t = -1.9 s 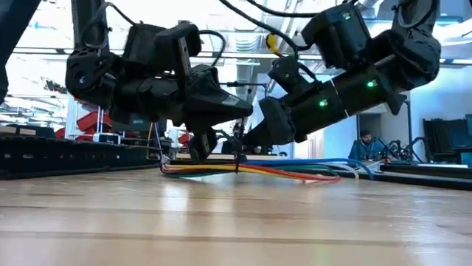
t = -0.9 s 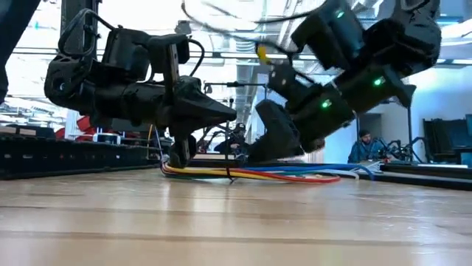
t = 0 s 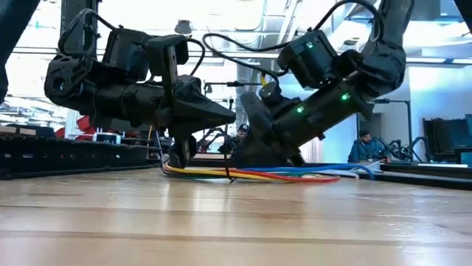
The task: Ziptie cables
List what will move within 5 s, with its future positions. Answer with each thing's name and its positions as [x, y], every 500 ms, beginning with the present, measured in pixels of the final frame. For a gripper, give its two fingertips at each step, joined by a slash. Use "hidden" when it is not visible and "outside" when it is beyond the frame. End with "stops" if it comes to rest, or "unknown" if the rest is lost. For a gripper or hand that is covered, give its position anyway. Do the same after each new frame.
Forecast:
black zip tie: [229, 154] [233, 154] [237, 148] [237, 141] [237, 134] [237, 132] [237, 131] [238, 130] [239, 129] stops
bundle of multicolored cables: [263, 174] [263, 174] [263, 171] [263, 168] [263, 165] [263, 164] [263, 163] stops
left gripper: [235, 115]/[234, 120] [235, 116]/[234, 120] [235, 113]/[233, 117] [235, 107]/[233, 111] [235, 101]/[234, 105] [235, 98]/[234, 102] [236, 97]/[234, 101] [238, 95]/[236, 100] stops
right gripper: [229, 166]/[232, 162] [232, 167]/[233, 163] [235, 148]/[236, 145] [234, 141]/[235, 137] [234, 134]/[235, 130] [233, 131]/[234, 127] [233, 131]/[233, 127] [232, 131]/[233, 127] [233, 130]/[234, 127] stops

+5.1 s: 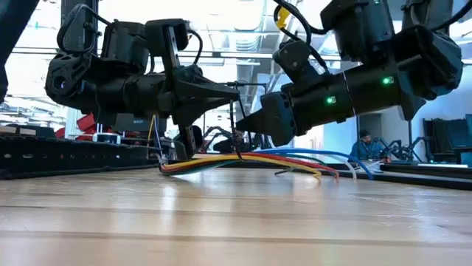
black zip tie: [240, 126] [239, 122] [238, 120] [238, 118] [237, 114] [238, 111] [238, 116] [238, 116] [236, 114] [234, 114] [233, 119]
bundle of multicolored cables: [263, 160] [263, 157] [263, 156] [263, 155] [263, 152] [263, 150] [263, 155] [263, 155] [263, 154] [263, 154] [263, 159]
left gripper: [240, 92]/[238, 98] [240, 93]/[238, 98] [240, 92]/[238, 98] [240, 94]/[238, 99] [239, 90]/[237, 95] [238, 79]/[236, 86] [239, 87]/[240, 96] [241, 85]/[240, 90] [239, 84]/[238, 89] [238, 85]/[237, 90] [236, 85]/[236, 95]
right gripper: [235, 127]/[236, 123] [234, 121]/[235, 117] [232, 119]/[233, 116] [232, 115]/[232, 112] [232, 110]/[232, 106] [232, 110]/[233, 107] [232, 111]/[232, 107] [232, 111]/[233, 107] [230, 108]/[231, 105] [223, 106]/[224, 102] [221, 105]/[221, 102]

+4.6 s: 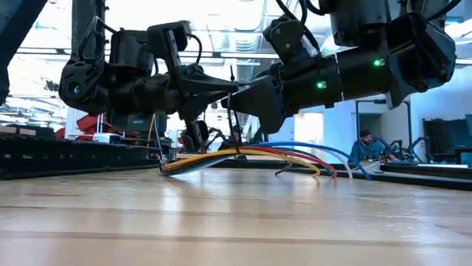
black zip tie: [233, 114] [233, 121] [232, 126] [231, 129] [230, 149] [229, 149] [231, 137] [233, 124] stops
bundle of multicolored cables: [263, 154] [263, 160] [263, 165] [263, 166] [263, 175] [263, 176] [263, 170] [263, 163] stops
left gripper: [238, 86]/[237, 90] [236, 85]/[236, 96] [233, 84]/[235, 101] [225, 90]/[231, 108] [226, 92]/[232, 109] [226, 93]/[231, 107] [230, 83]/[232, 93] [234, 74]/[233, 79] stops
right gripper: [221, 105]/[222, 101] [220, 105]/[221, 102] [220, 106]/[221, 102] [219, 112]/[221, 109] [222, 137]/[223, 133] [223, 144]/[224, 140] [226, 130]/[228, 126] [230, 114]/[231, 110] stops

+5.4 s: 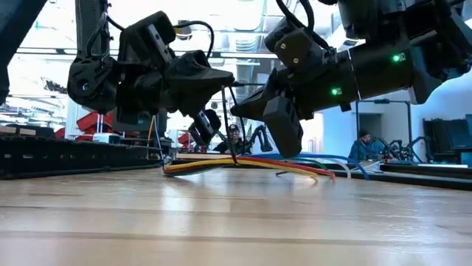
black zip tie: [233, 124] [233, 125] [233, 125] [232, 123] [230, 119] [228, 116] [227, 120] [226, 122] [226, 127] [224, 133] [224, 137]
bundle of multicolored cables: [263, 163] [263, 164] [263, 164] [263, 163] [262, 161] [262, 159] [262, 162] [262, 163] [261, 166] [261, 171] [260, 174]
left gripper: [233, 75]/[233, 81] [233, 75]/[233, 81] [233, 75]/[233, 81] [233, 76]/[233, 81] [232, 77]/[233, 82] [231, 81]/[231, 85] [230, 90]/[230, 95] [229, 93]/[229, 97] [228, 99]/[228, 103] [227, 106]/[227, 111] [227, 112]/[227, 116]
right gripper: [230, 112]/[232, 109] [230, 113]/[232, 109] [230, 114]/[231, 110] [227, 111]/[229, 107] [223, 103]/[225, 100] [220, 98]/[222, 94] [220, 97]/[221, 92] [219, 97]/[220, 93] [220, 103]/[223, 95] [222, 111]/[226, 97] [225, 120]/[231, 101]

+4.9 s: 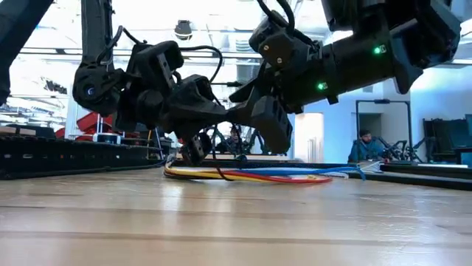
left gripper: [226, 112]/[226, 117] [229, 109]/[229, 113] [232, 105]/[232, 109] [233, 105]/[233, 109] [232, 115]/[232, 118] [232, 116]/[232, 120] [233, 113]/[233, 117] [234, 112]/[233, 117] [233, 114]/[232, 119] stops
right gripper: [224, 117]/[229, 98] [230, 131]/[237, 112] [237, 146]/[245, 126] [251, 140]/[252, 135] [232, 100]/[232, 97] [217, 96]/[217, 92] [212, 91]/[212, 87] [210, 89]/[211, 86] [215, 93]/[215, 90] [220, 98]/[220, 94] [217, 101]/[216, 97]

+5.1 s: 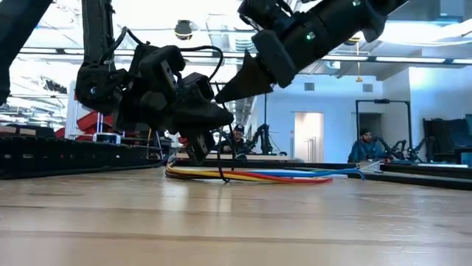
left gripper: [232, 116]/[232, 120] [230, 124]/[229, 128] [226, 138]/[226, 142] [221, 134]/[224, 144] [217, 130]/[222, 146] [212, 126]/[221, 148] [207, 130]/[213, 147] [216, 131]/[218, 141] [227, 131]/[225, 135] stops
right gripper: [216, 101]/[215, 98] [209, 87]/[209, 83] stops

